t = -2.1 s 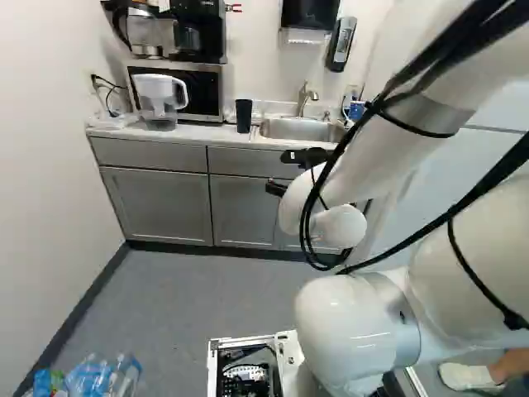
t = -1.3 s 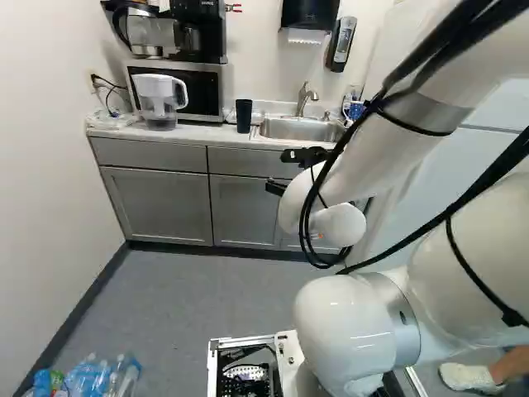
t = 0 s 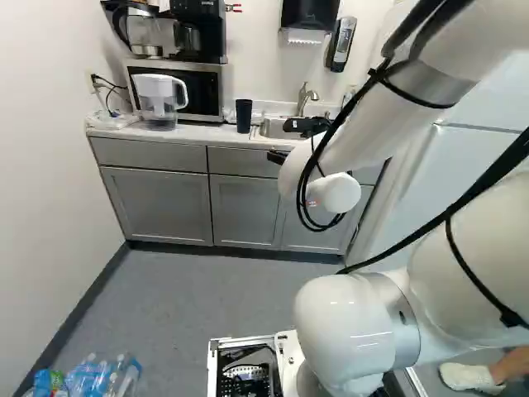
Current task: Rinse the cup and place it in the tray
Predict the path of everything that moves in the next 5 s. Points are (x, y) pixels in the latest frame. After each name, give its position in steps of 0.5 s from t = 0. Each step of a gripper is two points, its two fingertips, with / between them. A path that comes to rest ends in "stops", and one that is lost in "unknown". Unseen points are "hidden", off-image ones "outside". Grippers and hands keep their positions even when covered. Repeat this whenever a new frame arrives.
black two-finger gripper: (270, 154)/(312, 157) (270, 144)/(311, 148) (270, 135)/(311, 138) (269, 126)/(311, 129) (269, 117)/(310, 120) (269, 110)/(310, 112) (269, 103)/(310, 105) (269, 96)/(310, 99) (269, 90)/(310, 93) (269, 86)/(310, 88) (269, 84)/(310, 86)

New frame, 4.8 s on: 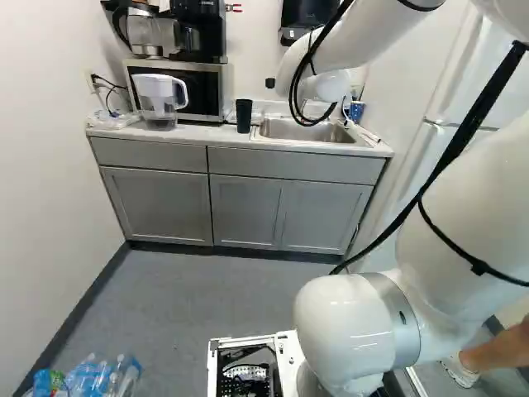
black plastic cup: (244, 116) (244, 116) (242, 117) (230, 120) (208, 124) (201, 128) (197, 132) (193, 136) (196, 141) stops

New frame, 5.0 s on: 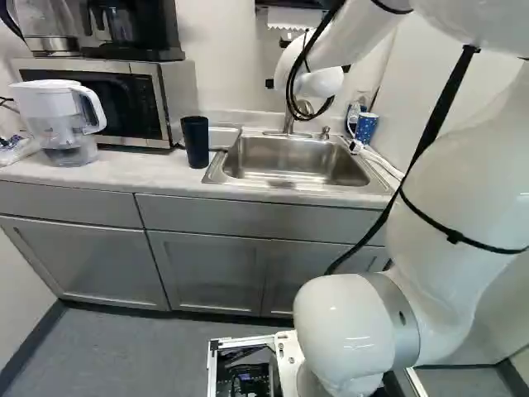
black two-finger gripper: (268, 85)/(308, 88) (264, 90)/(302, 93) (260, 93)/(297, 96) (259, 91)/(294, 94) (259, 87)/(294, 90) (260, 87)/(297, 91) (265, 89)/(304, 92) (271, 98)/(312, 101) (277, 108)/(321, 112) (283, 118)/(329, 123) (284, 139)/(329, 143)

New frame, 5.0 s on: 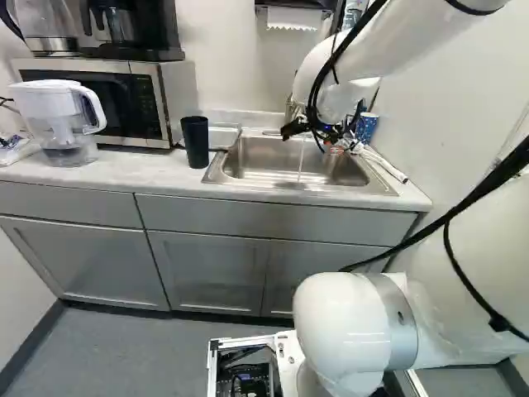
black two-finger gripper: (284, 139)/(329, 143) (280, 144)/(324, 148) (270, 147)/(315, 151) (256, 148)/(301, 150) (241, 147)/(286, 150) (226, 148)/(272, 149) (212, 149)/(258, 148) (197, 150)/(240, 146) (181, 150)/(225, 145) (174, 150)/(219, 144) (169, 150)/(214, 145)

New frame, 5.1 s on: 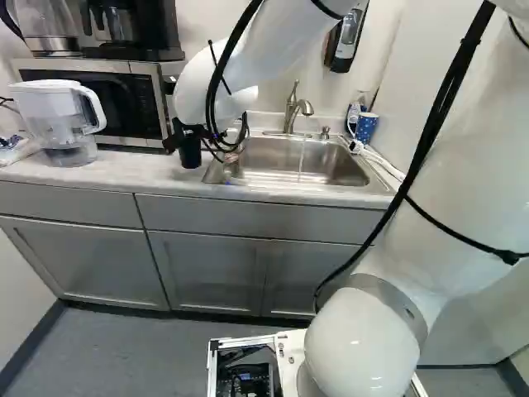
black plastic cup: (188, 142) (188, 142) (188, 142) (188, 142) (188, 142) (188, 142) (190, 142) (192, 140) (206, 128) (221, 119) (236, 116)
black two-finger gripper: (168, 151)/(213, 146) (166, 150)/(212, 146) (167, 149)/(213, 146) (167, 148)/(213, 146) (164, 148)/(212, 147) (168, 151)/(211, 149) (177, 150)/(205, 149) (179, 147)/(207, 146) (193, 136)/(221, 135) (207, 126)/(235, 126) (222, 123)/(250, 123)

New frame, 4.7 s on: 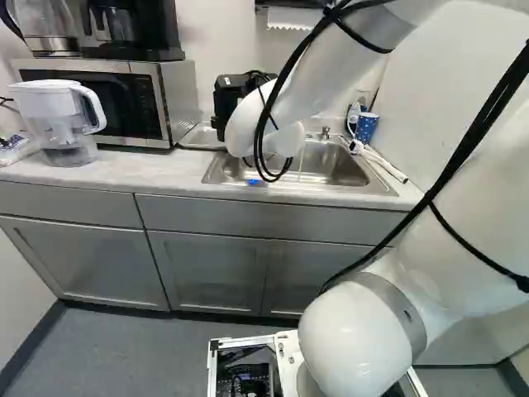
black plastic cup: (227, 115) (242, 117) (257, 119) (270, 123) (282, 130) hidden hidden hidden hidden hidden hidden
black two-finger gripper: (213, 122)/(241, 122) (228, 123)/(256, 124) (242, 124)/(271, 125) (256, 127)/(284, 128) (268, 132)/(296, 134) (277, 136)/(304, 138) (286, 139)/(312, 142) (293, 142)/(319, 145) stops

